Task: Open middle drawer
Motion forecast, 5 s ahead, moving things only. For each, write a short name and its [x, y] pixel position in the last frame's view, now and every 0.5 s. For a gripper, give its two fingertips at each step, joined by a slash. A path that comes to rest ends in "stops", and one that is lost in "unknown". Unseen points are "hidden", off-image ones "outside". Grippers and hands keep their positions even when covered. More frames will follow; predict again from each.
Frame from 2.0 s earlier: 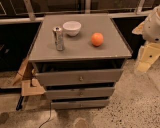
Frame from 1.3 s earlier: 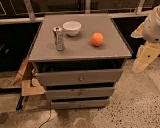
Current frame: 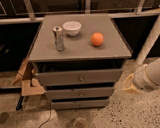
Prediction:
robot gripper: [122, 85]/[122, 90] [121, 87]/[120, 91] [116, 92]/[115, 96] [107, 96]/[107, 99] [104, 99]/[104, 101] [103, 100]/[103, 102] [102, 101]/[102, 103] [102, 93]/[104, 111] [103, 87]/[106, 114] [101, 87]/[104, 112] [99, 86]/[101, 111]

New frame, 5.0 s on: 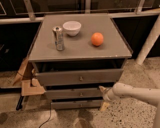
robot gripper: [99, 86]/[101, 111] [98, 85]/[100, 109] [97, 84]/[99, 108] [97, 84]/[99, 107] [97, 84]/[99, 106] [97, 84]/[99, 106] [98, 84]/[100, 105] [98, 84]/[100, 106] [99, 84]/[101, 106] [99, 84]/[101, 107] [99, 86]/[102, 108]

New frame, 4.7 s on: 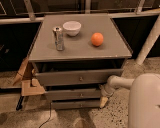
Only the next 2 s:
gray drawer with metal knob: [80, 93] [80, 94] [80, 95] [80, 96] [80, 97]
robot gripper: [99, 85]/[101, 107] [99, 86]/[102, 108] [100, 88]/[103, 109] [100, 88]/[103, 109] [100, 89]/[104, 110]

